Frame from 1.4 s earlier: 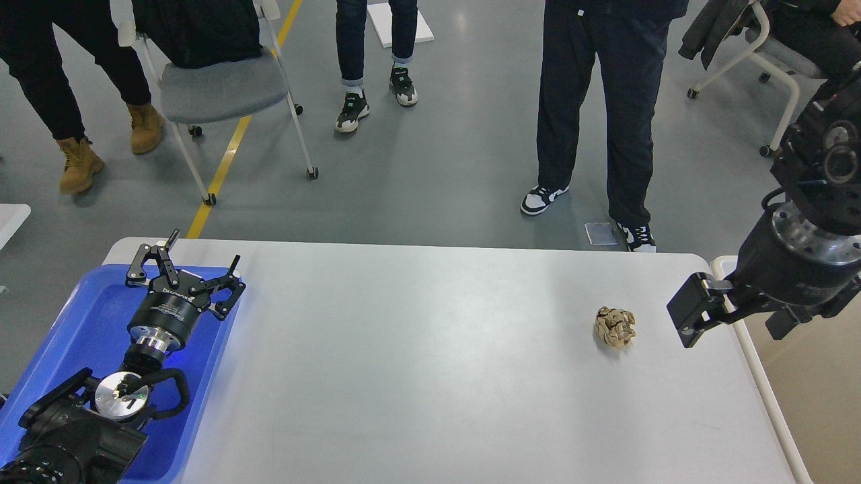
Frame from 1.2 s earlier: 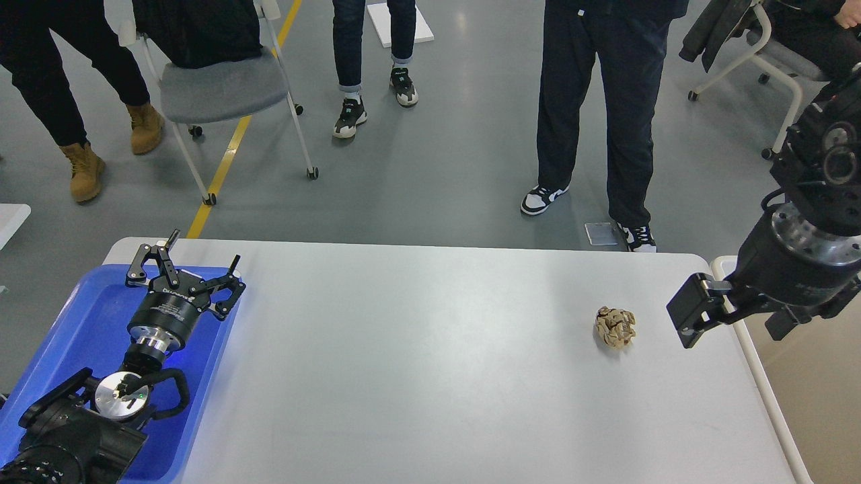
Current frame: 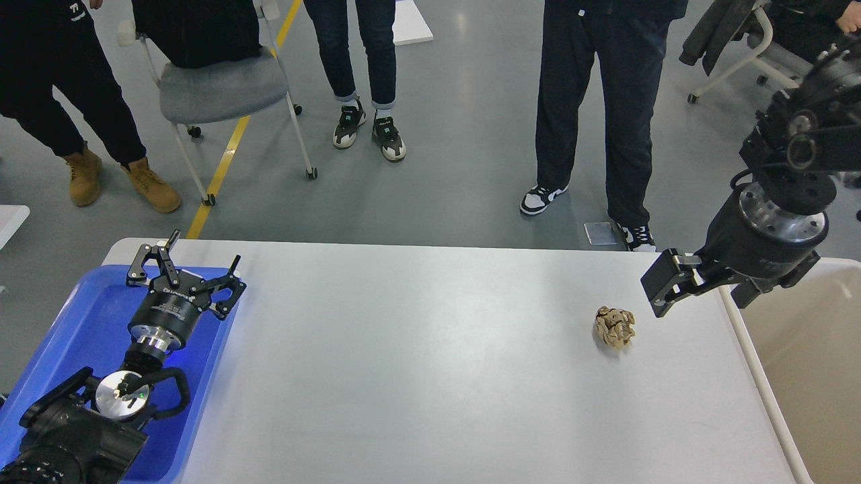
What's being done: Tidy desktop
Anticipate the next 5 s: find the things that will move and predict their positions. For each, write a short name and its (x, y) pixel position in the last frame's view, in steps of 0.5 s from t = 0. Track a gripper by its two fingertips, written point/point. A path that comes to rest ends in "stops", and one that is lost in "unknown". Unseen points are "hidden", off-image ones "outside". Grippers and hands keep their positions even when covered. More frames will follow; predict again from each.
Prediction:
crumpled brown paper ball: (615, 327) (615, 327) (615, 327) (615, 327) (615, 327) (614, 329) (616, 325) (653, 289) (711, 229) (804, 174) hidden
robot's right gripper: (636, 295)/(706, 289) (582, 272)/(640, 264) (578, 297)/(630, 294) (578, 309)/(627, 308) (576, 312)/(625, 311) (586, 322)/(617, 320) (604, 325)/(604, 325) (630, 294)/(630, 294) (679, 237)/(679, 237) (788, 139)/(788, 139) outside

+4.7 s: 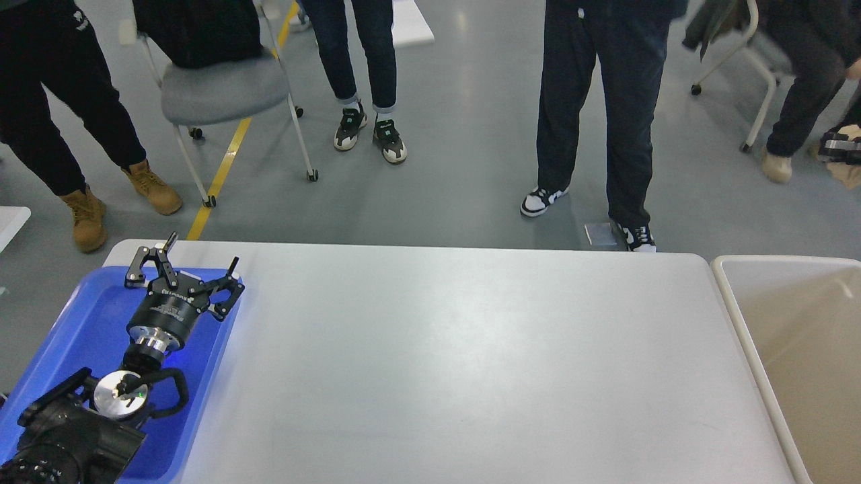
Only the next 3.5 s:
crumpled brown paper ball: (846, 156) hidden hidden (852, 366) (813, 378) hidden hidden hidden
robot's right gripper: (836, 160)/(836, 160) outside outside outside outside/(840, 393) (824, 301)/(805, 350) (745, 153)/(738, 208) (641, 106)/(609, 158)

